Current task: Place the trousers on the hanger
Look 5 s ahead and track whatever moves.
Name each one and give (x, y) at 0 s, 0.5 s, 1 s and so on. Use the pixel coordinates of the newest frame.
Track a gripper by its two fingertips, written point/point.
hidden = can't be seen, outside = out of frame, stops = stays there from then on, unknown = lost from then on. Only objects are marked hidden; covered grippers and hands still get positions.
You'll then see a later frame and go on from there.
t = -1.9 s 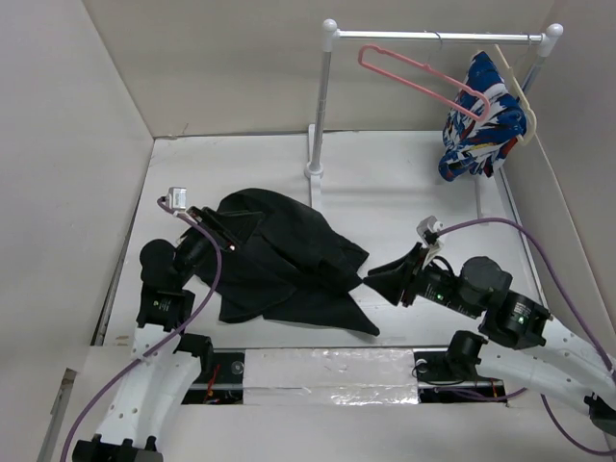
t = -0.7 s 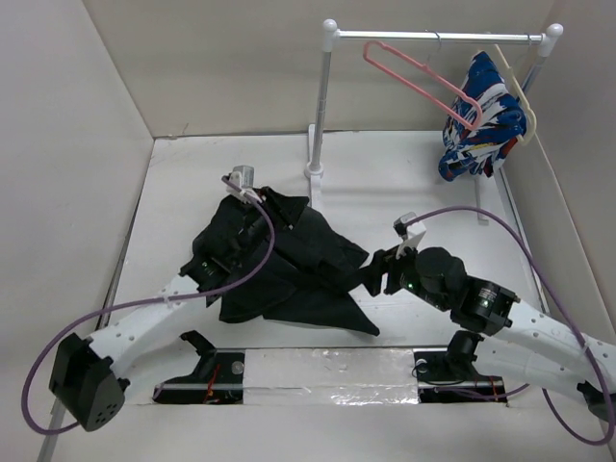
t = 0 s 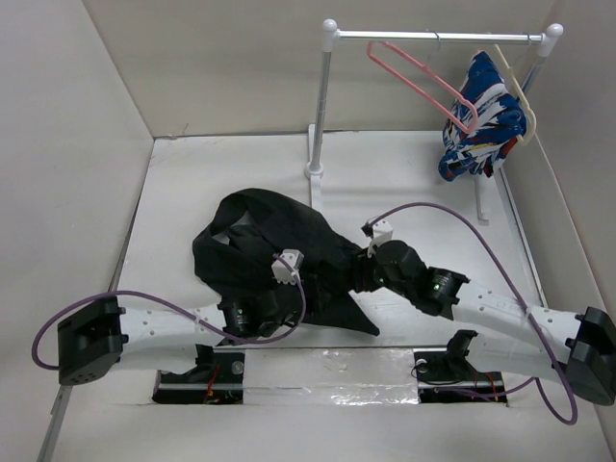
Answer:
black trousers: (281, 261) (281, 261) (308, 274) (344, 267) (345, 264) (345, 264) (347, 263) (349, 262) (350, 260) (348, 257) (335, 250)
robot's left gripper: (304, 291)/(325, 293) (324, 303)/(324, 303) (318, 291)/(318, 291) (299, 287)/(319, 290) (273, 300)/(284, 297) (284, 307)/(286, 306) (294, 306)/(306, 305) (308, 308)/(308, 308) (266, 237)/(266, 237) (234, 166)/(234, 166) (154, 159)/(155, 159)
robot's right gripper: (346, 272)/(360, 266) (351, 266)/(351, 266) (377, 211)/(377, 211) (461, 215)/(463, 216) (423, 210)/(424, 210) (387, 226)/(388, 226) (381, 232)/(384, 232) (383, 231)/(386, 231) (382, 236)/(385, 235) (379, 238)/(382, 237) (375, 238)/(380, 238)

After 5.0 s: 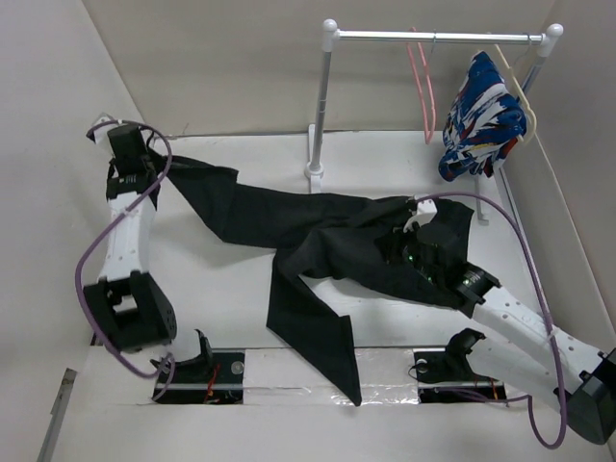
robot's left gripper: (154, 159)/(155, 159) (177, 166)/(183, 160) (238, 200)/(249, 198) (238, 194)/(238, 194) (162, 202)/(162, 202) (153, 218)/(165, 204) (276, 200)/(280, 199) (270, 229)/(275, 227) (269, 247)/(277, 245) (281, 281)/(295, 280) (296, 317)/(315, 317)
robot's right gripper: (375, 238)/(380, 238) (370, 243)/(370, 243) (364, 250)/(369, 249) (363, 252)/(368, 251) (366, 250)/(371, 248) (371, 248)/(372, 248) (348, 281)/(360, 275) (320, 310)/(334, 298) (302, 274)/(302, 274) (346, 243)/(346, 243) (359, 230)/(359, 230)

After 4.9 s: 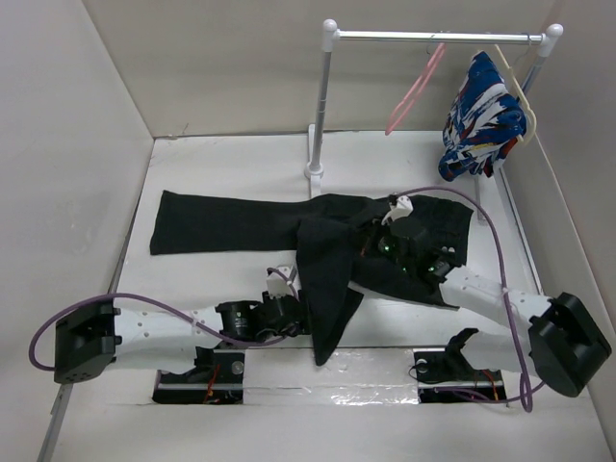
black trousers: (333, 243) (329, 240) (322, 238) (321, 255) (321, 255) (321, 255) (317, 251) (315, 246) stops
robot's left gripper: (295, 317)/(312, 317) (318, 306)/(324, 306) (286, 250)/(286, 250) (241, 274)/(264, 270) (247, 299)/(278, 290) (252, 294)/(272, 286) (255, 269)/(255, 269) (195, 238)/(195, 238) (147, 223)/(152, 213) (281, 243)/(292, 240) (349, 273)/(369, 278)
robot's right gripper: (352, 234)/(352, 234) (364, 236)/(364, 236) (355, 246)/(356, 246) (353, 289)/(353, 289) (362, 284)/(369, 282) (368, 270)/(370, 270) (383, 250)/(399, 249) (398, 247)/(409, 248) (408, 246)/(420, 249) (431, 239)/(450, 251) (466, 222)/(486, 241)

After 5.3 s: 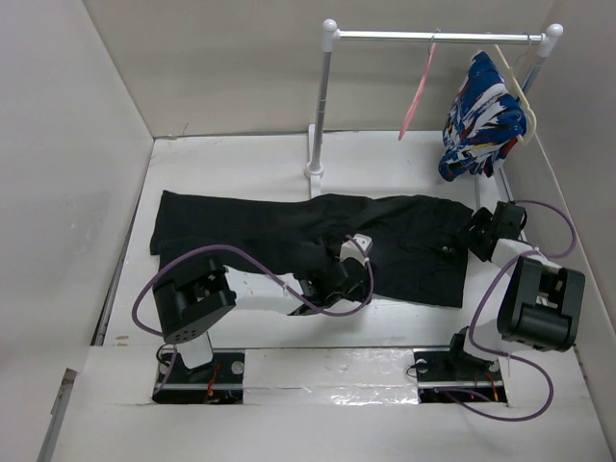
black trousers: (314, 244) (319, 247) (324, 250) stops
robot's left gripper: (355, 280)/(371, 286) (374, 295)/(374, 295) (386, 302)/(403, 314) (278, 227)/(296, 221) (199, 237)/(212, 218) (177, 226)/(185, 206) (163, 215)/(176, 204) (168, 202)/(171, 201) (160, 185)/(160, 185) (158, 191)/(171, 182) (166, 191)/(166, 191)
robot's right gripper: (456, 232)/(470, 246) (467, 225)/(467, 225) (461, 195)/(479, 211) (375, 247)/(377, 247) (327, 299)/(343, 290) (341, 288)/(344, 286) (345, 285)/(352, 282) (345, 289)/(352, 285) (344, 288)/(355, 283) (343, 286)/(354, 280) (343, 281)/(354, 275)

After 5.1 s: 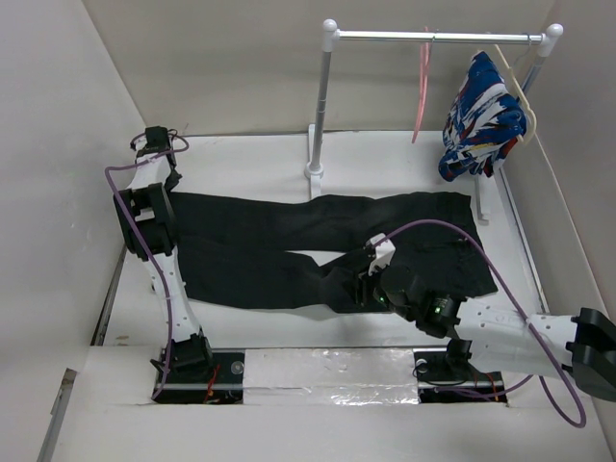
robot's left gripper: (166, 191)/(166, 191) (154, 168)/(154, 167) (161, 204)/(172, 197) (159, 235)/(171, 224) (170, 244)/(170, 244) (128, 214)/(128, 214) (142, 199)/(142, 199) (145, 216)/(157, 206) (155, 256)/(155, 256) (158, 269)/(160, 263) (159, 264)/(159, 264)
robot's right gripper: (343, 281)/(354, 275) (344, 283)/(355, 278) (351, 279)/(353, 277) (355, 276)/(358, 275) (354, 278)/(357, 276) stops

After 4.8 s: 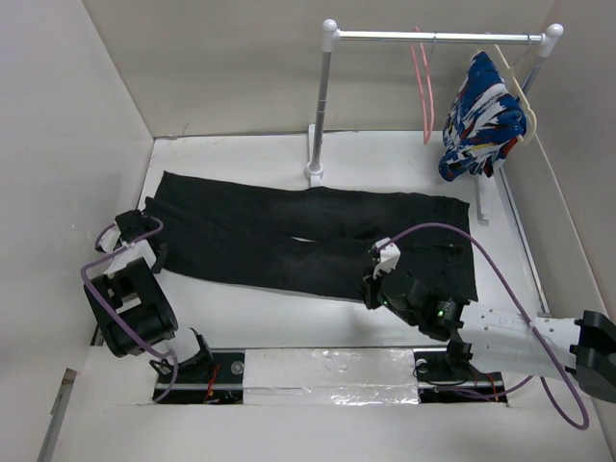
black trousers: (318, 241) (320, 240) (320, 242) (320, 242) (319, 240) (315, 237) (315, 237) (322, 241) (332, 246) (333, 242) (331, 239)
robot's left gripper: (158, 264)/(159, 263) (153, 229)/(153, 229) (150, 221)/(150, 221) (168, 221)/(168, 221) (187, 226)/(187, 226) (184, 227)/(184, 227) (182, 228)/(182, 228) (180, 228)/(180, 228) (166, 228)/(166, 228) (171, 222)/(171, 222) (169, 231)/(169, 231)
robot's right gripper: (355, 282)/(357, 281) (366, 277)/(382, 274) (394, 268)/(403, 271) (449, 257)/(457, 265) (461, 269)/(467, 279) (465, 239)/(480, 259) (458, 270)/(466, 282) (501, 261)/(501, 262) (527, 260)/(528, 261) (511, 242)/(512, 242) (498, 225)/(498, 225)

